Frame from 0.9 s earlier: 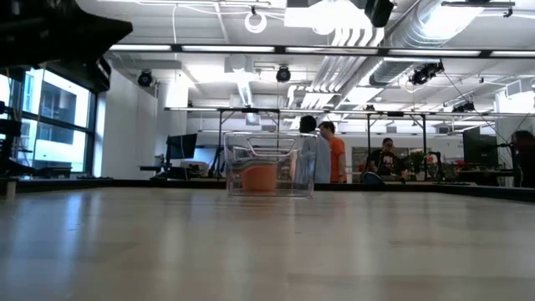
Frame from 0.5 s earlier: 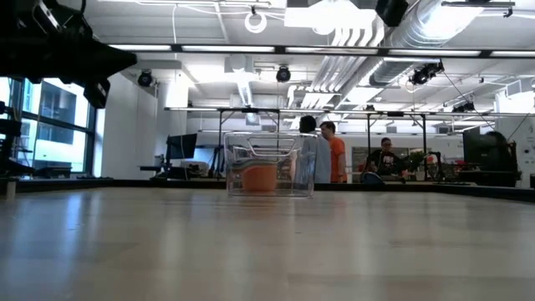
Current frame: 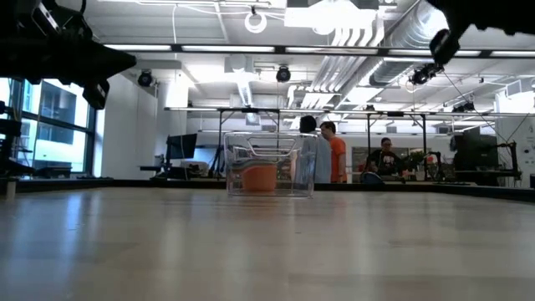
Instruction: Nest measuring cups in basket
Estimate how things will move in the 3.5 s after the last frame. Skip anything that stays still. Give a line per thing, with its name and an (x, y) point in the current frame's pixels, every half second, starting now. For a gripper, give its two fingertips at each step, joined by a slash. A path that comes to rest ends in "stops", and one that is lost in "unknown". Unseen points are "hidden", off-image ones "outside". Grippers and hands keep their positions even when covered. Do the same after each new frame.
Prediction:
robot's right gripper: outside (413, 42)/(413, 42) (428, 67)/(428, 67) (427, 76)/(427, 76) stops

